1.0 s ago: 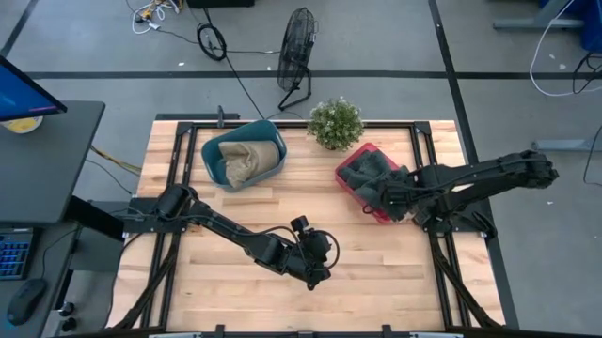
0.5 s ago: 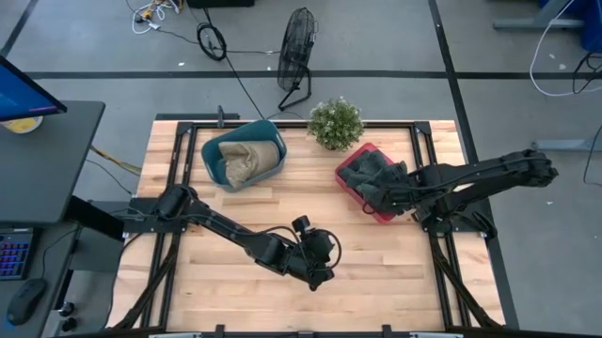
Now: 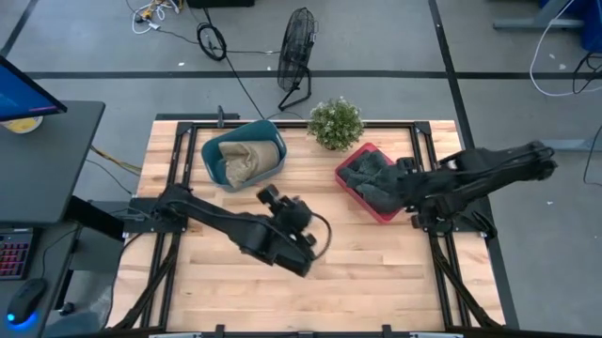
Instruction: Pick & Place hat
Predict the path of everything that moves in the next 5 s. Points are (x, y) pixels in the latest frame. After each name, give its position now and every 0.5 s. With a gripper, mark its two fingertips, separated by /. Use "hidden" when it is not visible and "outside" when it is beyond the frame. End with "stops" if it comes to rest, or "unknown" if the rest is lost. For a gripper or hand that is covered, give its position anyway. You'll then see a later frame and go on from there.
robot's left gripper: (301, 197)/(306, 205) (268, 173)/(272, 178) (251, 180)/(252, 182) (240, 173)/(240, 173) (249, 191)/(249, 191) (246, 179)/(246, 179) (243, 179)/(243, 179) (246, 187)/(246, 187) (248, 192)/(248, 192) (242, 195)/(242, 196) (238, 195)/(238, 196)
robot's right gripper: (393, 203)/(390, 194) (408, 201)/(405, 192) (401, 205)/(399, 197) (394, 204)/(392, 199) (394, 190)/(394, 189) (404, 179)/(404, 178) (389, 189)/(389, 189) (381, 197)/(381, 196) stops

